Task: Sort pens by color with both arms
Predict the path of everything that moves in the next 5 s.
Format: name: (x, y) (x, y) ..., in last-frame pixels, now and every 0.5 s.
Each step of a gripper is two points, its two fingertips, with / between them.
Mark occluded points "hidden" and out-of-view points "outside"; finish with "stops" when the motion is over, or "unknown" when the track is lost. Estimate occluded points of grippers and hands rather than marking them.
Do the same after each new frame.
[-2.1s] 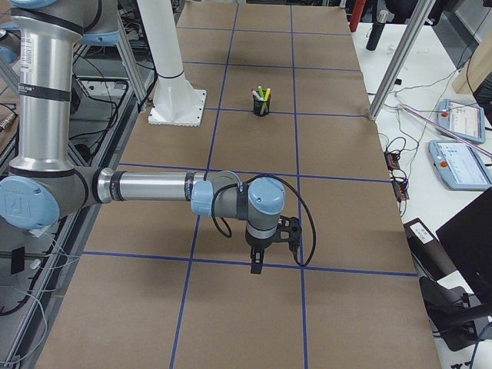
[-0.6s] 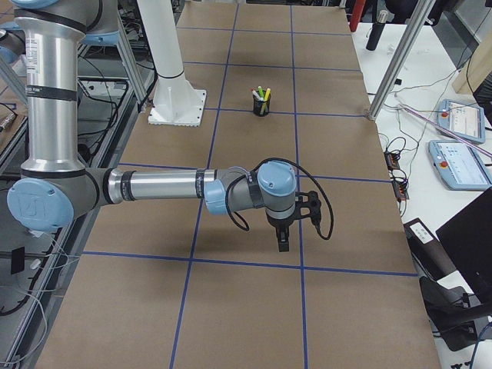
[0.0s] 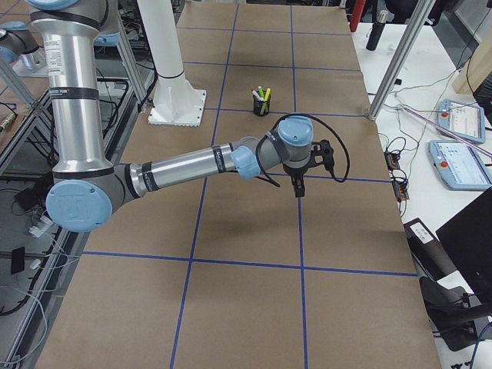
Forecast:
robot's left gripper: outside (297, 2)/(292, 8) (297, 9)/(293, 15) (297, 12)/(293, 18) stops
robot's right gripper: (293, 171)/(298, 195) (296, 126)/(297, 147) (282, 103)/(285, 122) (272, 95)/(276, 113) (266, 91)/(269, 108) (265, 91)/(267, 103) (264, 92)/(266, 103) (262, 95)/(263, 103) (262, 99)/(262, 102) (261, 95)/(261, 98) (264, 85)/(264, 88)

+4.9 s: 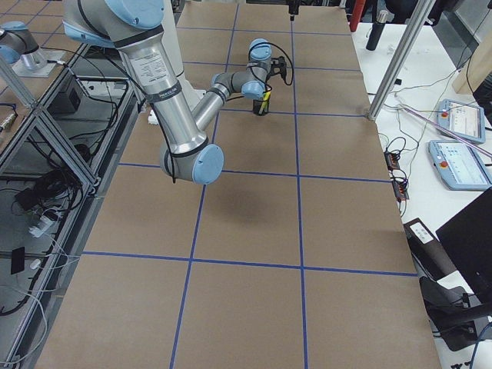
blue pen: hidden hidden hidden (301, 99) (317, 110) (333, 121) (333, 128) (326, 133) stops
robot's left gripper: (296, 15)/(292, 21) (296, 15)/(292, 21) (296, 15)/(292, 21) (296, 16)/(292, 22) (296, 17)/(291, 23) (296, 19)/(292, 24) (297, 18)/(293, 24) (298, 18)/(293, 24) (298, 20)/(295, 25) (292, 37)/(292, 42) (277, 58)/(278, 63)
robot's right gripper: (262, 86)/(263, 89) (267, 79)/(267, 82) (279, 83)/(279, 86) (306, 93)/(306, 96) (328, 102)/(328, 105) (335, 115)/(335, 118) (329, 119)/(328, 122) (327, 114)/(326, 123) (326, 110)/(323, 124) (319, 114)/(317, 128) (313, 123)/(313, 137)

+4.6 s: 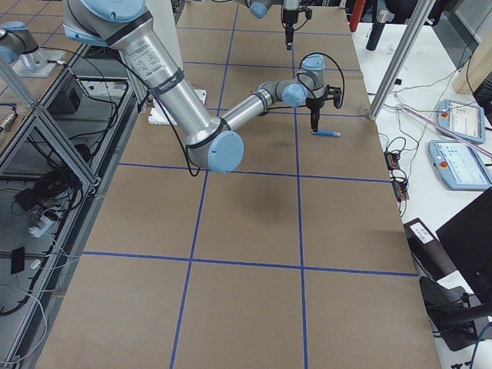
robot's left gripper: (288, 44)/(289, 49) (272, 62)/(274, 68) (257, 73)/(262, 81) (254, 83)/(259, 93) (254, 88)/(257, 95) (254, 91)/(255, 95) (251, 93)/(252, 96) (251, 93)/(252, 95) (246, 82)/(247, 84) (242, 70)/(242, 72) (250, 65)/(251, 66)
robot's right gripper: (317, 116)/(316, 130) (311, 125)/(312, 139) (309, 126)/(310, 141) stops

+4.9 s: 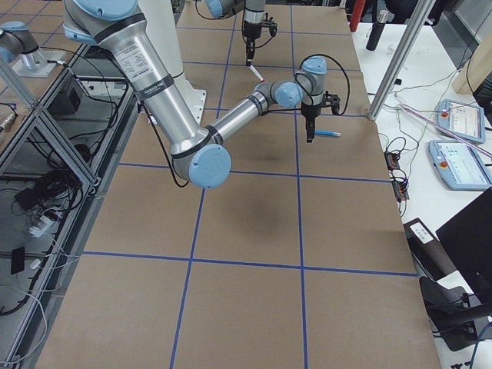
white marker with red cap: (257, 73) (281, 83) (306, 92) (331, 102) (336, 109) (338, 115) (331, 121) (329, 123) (327, 125) stops
robot's left gripper: (247, 66)/(248, 67) (272, 67)/(272, 69) (300, 83)/(300, 85) (320, 100)/(320, 101) (327, 108)/(327, 109) (325, 112)/(326, 114) (319, 117)/(319, 119) (318, 118)/(318, 120) (317, 114)/(317, 123) (319, 110)/(318, 120) (318, 97)/(318, 107)
robot's right gripper: (308, 127)/(309, 142) (308, 129)/(309, 143) (305, 132)/(306, 147) (303, 137)/(304, 153) (302, 139)/(302, 155) (302, 139)/(302, 154) (302, 139)/(302, 154) (302, 139)/(302, 155) (302, 139)/(302, 155) (303, 137)/(303, 153) (303, 134)/(304, 150)

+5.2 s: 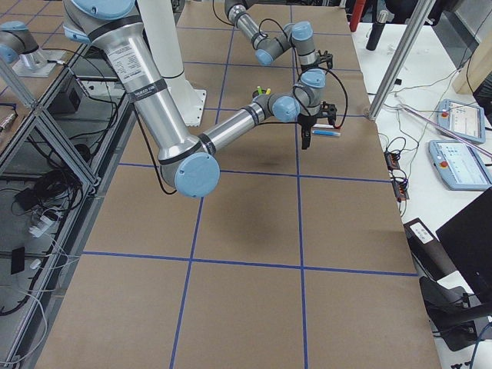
robot's left gripper: (316, 89)/(315, 98) (307, 64)/(304, 72) (301, 46)/(296, 54) (304, 37)/(298, 44) (306, 34)/(299, 40) stops
robot's right gripper: (303, 131)/(304, 147) (297, 111)/(295, 127) (287, 92)/(282, 107) (268, 82)/(261, 92) (264, 76)/(256, 83) (259, 79)/(254, 85) (260, 84)/(257, 89) (261, 86)/(258, 91) (259, 88)/(257, 92) stops

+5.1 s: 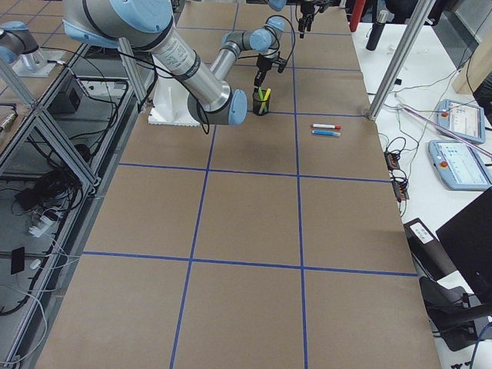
green highlighter: (263, 98) (263, 98) (262, 93) (260, 84) (277, 79) (296, 74) (309, 82) (319, 96) (328, 109) (325, 112) (322, 116)
robot's right gripper: (257, 89)/(255, 92) (257, 90)/(256, 91) (257, 88)/(256, 89) (253, 76)/(252, 77) (264, 66)/(263, 68) (289, 66)/(288, 68) (311, 77)/(310, 79) (318, 95)/(318, 97) (317, 106)/(317, 108) (315, 106)/(316, 111) (316, 98)/(317, 110)

